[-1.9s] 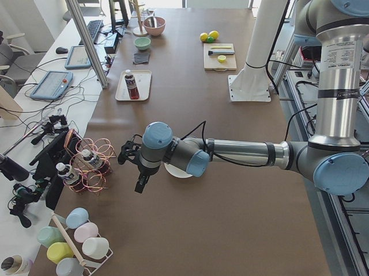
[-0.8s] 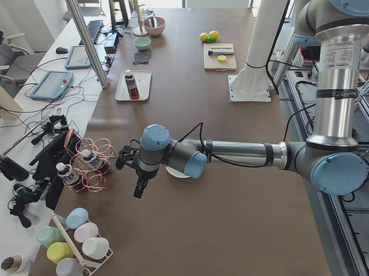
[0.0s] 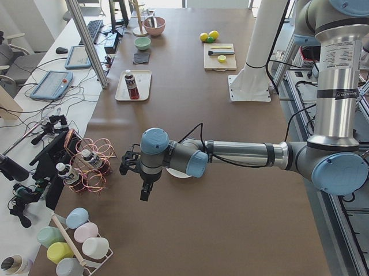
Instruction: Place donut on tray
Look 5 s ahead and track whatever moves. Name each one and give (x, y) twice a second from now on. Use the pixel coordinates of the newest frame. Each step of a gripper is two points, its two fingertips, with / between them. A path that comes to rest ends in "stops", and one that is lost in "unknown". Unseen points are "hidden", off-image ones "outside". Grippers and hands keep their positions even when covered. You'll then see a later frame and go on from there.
white round plate: (183, 162) (183, 162) (183, 162) (183, 162) (183, 162) (183, 162) (183, 162) (183, 162) (183, 162) (182, 159) (181, 152)
robot's left gripper: (145, 198)/(152, 178) (149, 197)/(156, 178) (152, 196)/(159, 177) (153, 191)/(160, 172) (157, 173)/(163, 155) (165, 167)/(169, 150) (167, 175)/(171, 159) (170, 183)/(174, 167) (171, 184)/(175, 173) (173, 176)/(173, 176) (175, 170)/(175, 169)

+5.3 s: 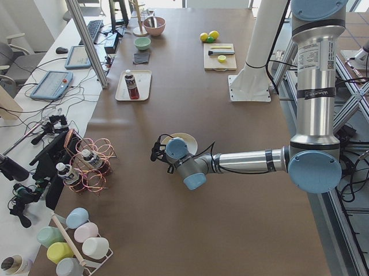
white round plate: (179, 148) (172, 127) (167, 110) (166, 97) (164, 85) (172, 76) (180, 67) (186, 63) (188, 62) stops
golden glazed donut: hidden hidden hidden hidden (161, 84) (169, 75) (177, 67) (183, 63) (185, 62) stops
robot's left gripper: (172, 164)/(172, 163) (166, 143)/(166, 142) (159, 122)/(159, 122) (156, 109)/(156, 108) (166, 97)/(166, 96) (178, 86)/(178, 85) (187, 77)/(187, 76) (194, 73)/(194, 72) (195, 71)/(195, 71) stops
robot's right gripper: (174, 3)/(174, 1) (166, 16)/(166, 14) (163, 29)/(163, 27) (166, 35)/(166, 33) (171, 35)/(172, 35) (179, 40)/(179, 40) (184, 45)/(184, 45) (187, 46)/(186, 46) (190, 51)/(189, 50) (190, 54)/(190, 53) (190, 55)/(190, 54)

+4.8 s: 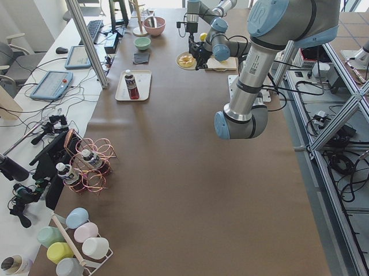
white round plate: (189, 61) (190, 61) (191, 61) (189, 62) (188, 62) (188, 63) (185, 62) (170, 56) (155, 50) (146, 57) (139, 63)
golden glazed donut: (186, 60) (187, 61) (188, 61) (186, 62) (185, 62) (185, 63) (182, 63) (167, 56) (152, 50) (143, 56) (136, 62)
robot's left gripper: (196, 71)/(196, 70) (198, 71)/(198, 71) (199, 71)/(199, 71) (199, 71)/(199, 71) (199, 73)/(197, 68) (199, 72)/(195, 60) (196, 71)/(191, 59) (193, 74)/(188, 63) (192, 75)/(186, 64) (182, 82)/(178, 70) (168, 98)/(166, 86)
robot's right gripper: (190, 55)/(190, 54) (190, 55)/(190, 54) (189, 55)/(189, 54) (189, 55)/(189, 55) (188, 55)/(188, 55) (187, 56)/(187, 55) (188, 56)/(188, 56) (177, 49)/(177, 49) (164, 45)/(165, 45) (153, 55)/(153, 55) (146, 60)/(146, 60)

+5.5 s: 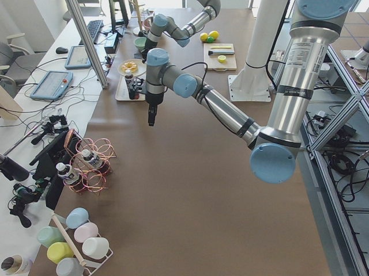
white round plate: (133, 68) (133, 71) (134, 75) (135, 78) stops
golden glazed donut: (130, 67) (131, 70) (131, 74) (132, 77) stops
robot's left gripper: (151, 125)/(153, 112) (141, 153)/(146, 136) (139, 171)/(146, 151) (143, 176)/(149, 156) (142, 176)/(148, 156) (141, 175)/(147, 154) (141, 177)/(146, 156) (145, 181)/(149, 160) (148, 194)/(153, 172) (151, 200)/(155, 177) (147, 193)/(153, 172)
robot's right gripper: (143, 64)/(143, 64) (146, 70)/(146, 70) (148, 74)/(148, 74) (144, 72)/(144, 72) (140, 70)/(143, 69) (136, 53)/(144, 50) (153, 31)/(156, 25) (171, 11)/(171, 4) outside outside outside

